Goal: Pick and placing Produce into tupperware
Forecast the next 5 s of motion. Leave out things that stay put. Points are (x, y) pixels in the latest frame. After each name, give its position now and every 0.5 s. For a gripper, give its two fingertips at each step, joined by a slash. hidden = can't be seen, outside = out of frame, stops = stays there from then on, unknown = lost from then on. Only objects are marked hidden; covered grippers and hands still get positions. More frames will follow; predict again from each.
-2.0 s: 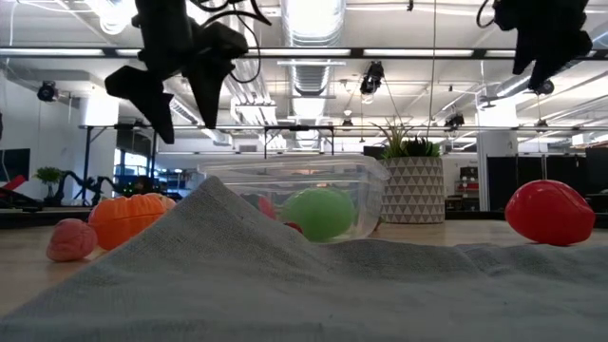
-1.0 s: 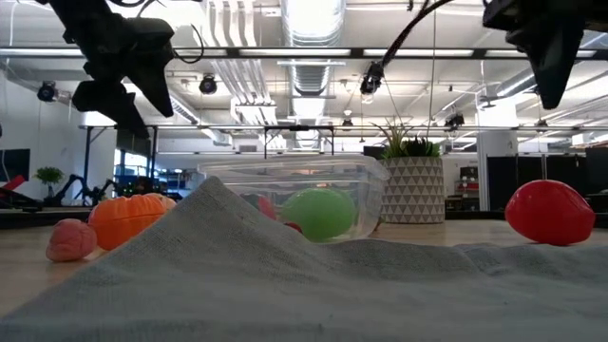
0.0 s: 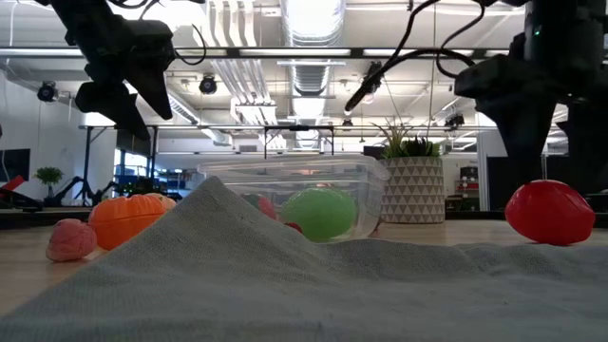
large red toy fruit: (549, 213) (560, 211) (555, 205) (551, 199) (415, 197) (290, 195) (316, 202) (321, 203) stops
robot's left gripper: (150, 137)/(170, 118) (150, 137)/(170, 118) (150, 137)/(170, 118) (153, 136)/(173, 116) (157, 132)/(177, 111) (157, 132)/(177, 111) (186, 122)/(201, 96) (251, 143)/(272, 121) (293, 154)/(311, 135) (253, 166)/(251, 159) (186, 162)/(184, 155)
robot's right gripper: (524, 185)/(580, 191) (531, 212)/(586, 218) (530, 225)/(583, 229) (523, 213)/(570, 219) (387, 95)/(425, 120) (313, 124)/(351, 145) (360, 85)/(397, 98) (454, 74)/(494, 80) (484, 109)/(527, 113) (503, 122)/(546, 126) (502, 126)/(544, 132)

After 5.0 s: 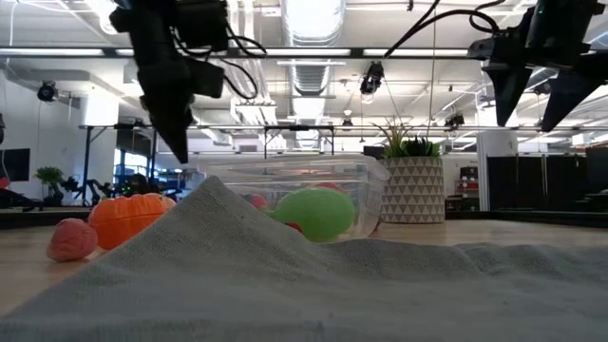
toy peach: (156, 212) (156, 212) (156, 212) (156, 212) (158, 212) (160, 212) (211, 147) (259, 107) (286, 127) (288, 162) (290, 198)
robot's left gripper: (186, 162)/(184, 155) (165, 175)/(143, 175) (170, 197)/(146, 198) (159, 224)/(135, 229) (170, 219)/(150, 227) (170, 219)/(155, 226) (204, 178)/(195, 179) (286, 97)/(281, 79) (289, 151)/(289, 122) (271, 132)/(271, 88) (233, 67)/(236, 26)
robot's right gripper: (502, 126)/(544, 132) (498, 124)/(540, 131) (499, 124)/(541, 131) (499, 125)/(540, 131) (499, 125)/(540, 131) (500, 125)/(540, 131) (500, 125)/(539, 131) (490, 122)/(530, 130) (482, 119)/(525, 130) (426, 97)/(466, 121) (374, 151)/(411, 167)

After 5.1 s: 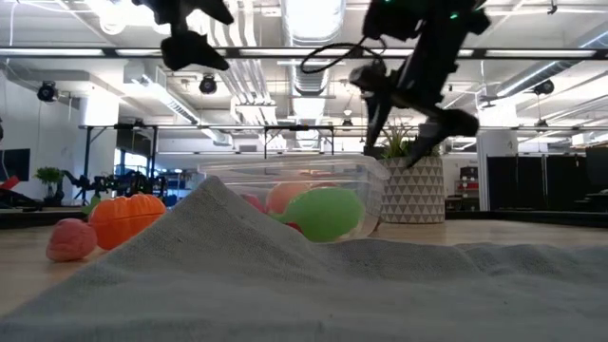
toy strawberry with green leaves: (369, 223) (369, 223) (369, 223) (369, 223) (369, 223) (366, 211) (359, 173) (351, 135) (348, 218) (348, 224) (348, 224)
robot's left gripper: (229, 65)/(232, 23) (221, 68)/(225, 28) (222, 75)/(227, 36) (223, 77)/(228, 39) (221, 82)/(226, 45) (220, 89)/(225, 53) (220, 84)/(222, 48) (219, 84)/(219, 48) (209, 80)/(206, 38) (113, 134)/(103, 110) (101, 175)/(71, 173)
robot's right gripper: (366, 153)/(403, 169) (347, 202)/(384, 211) (354, 226)/(386, 231) (349, 222)/(374, 226) (359, 225)/(380, 228) (360, 219)/(378, 223) (347, 137)/(364, 146) (331, 135)/(352, 147) (311, 107)/(347, 128) (344, 77)/(377, 90) (365, 93)/(394, 100)

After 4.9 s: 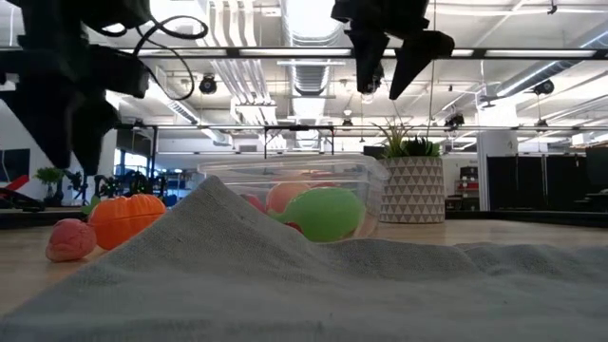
toy radish with green leaves: (99, 218) (99, 218) (99, 218) (99, 218) hidden hidden hidden (183, 152) (257, 120) hidden hidden
robot's left gripper: (97, 175)/(70, 170) (114, 189)/(75, 194) (110, 218)/(69, 231) (105, 223)/(70, 234) (101, 225)/(80, 232) (99, 226)/(86, 231) (101, 222)/(93, 225) (199, 147)/(196, 148) (265, 141)/(263, 137) (253, 154)/(253, 139) (202, 94)/(207, 68)
robot's right gripper: (362, 92)/(392, 99) (367, 96)/(395, 101) (366, 97)/(393, 101) (366, 97)/(392, 101) (366, 97)/(392, 101) (366, 97)/(391, 101) (367, 97)/(391, 101) (367, 97)/(392, 101) (377, 83)/(406, 87) (383, 66)/(413, 73) (365, 99)/(392, 104)

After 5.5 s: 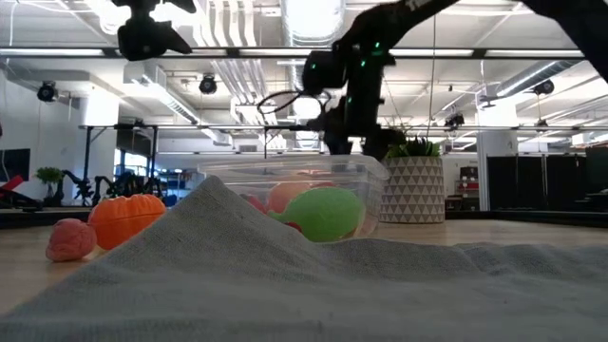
red toy cherry: hidden hidden hidden hidden hidden hidden (311, 135) (255, 199) (250, 201) stops
robot's left gripper: (192, 50)/(196, 15) (191, 53)/(195, 20) (194, 62)/(199, 30) (195, 65)/(201, 34) (195, 65)/(201, 34) (197, 65)/(200, 36) (198, 65)/(199, 36) (195, 67)/(195, 40) (201, 83)/(203, 68) (207, 157)/(215, 157) (207, 185)/(226, 181)
robot's right gripper: (339, 182)/(362, 183) (322, 199)/(346, 201) (325, 215)/(349, 218) (329, 217)/(349, 219) (334, 218)/(348, 219) (308, 148)/(320, 155) (303, 133)/(316, 144) (281, 103)/(311, 122) outside/(359, 13) outside/(425, 6) (409, 18)/(437, 24)

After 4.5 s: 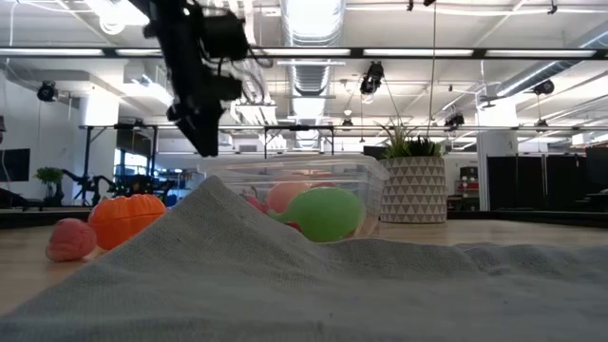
small dark red berry: hidden hidden hidden hidden hidden hidden hidden (259, 113) (266, 143) hidden hidden
robot's left gripper: (207, 157)/(215, 157) (207, 185)/(226, 181) (203, 208)/(223, 208) (214, 214)/(234, 212) (210, 220)/(229, 220) (218, 221)/(226, 220) (226, 207)/(230, 207) (262, 120)/(261, 117) (272, 153)/(270, 150) (259, 136)/(262, 120) (219, 40)/(227, 17)
robot's right gripper: outside/(425, 6) (409, 18)/(437, 24) (412, 35)/(440, 37) (412, 35)/(440, 36) (413, 36)/(440, 37) (413, 36)/(440, 37) (413, 36)/(440, 37) (413, 37)/(440, 38) (416, 42)/(439, 43) (413, 46)/(436, 47) (327, 89)/(350, 102)

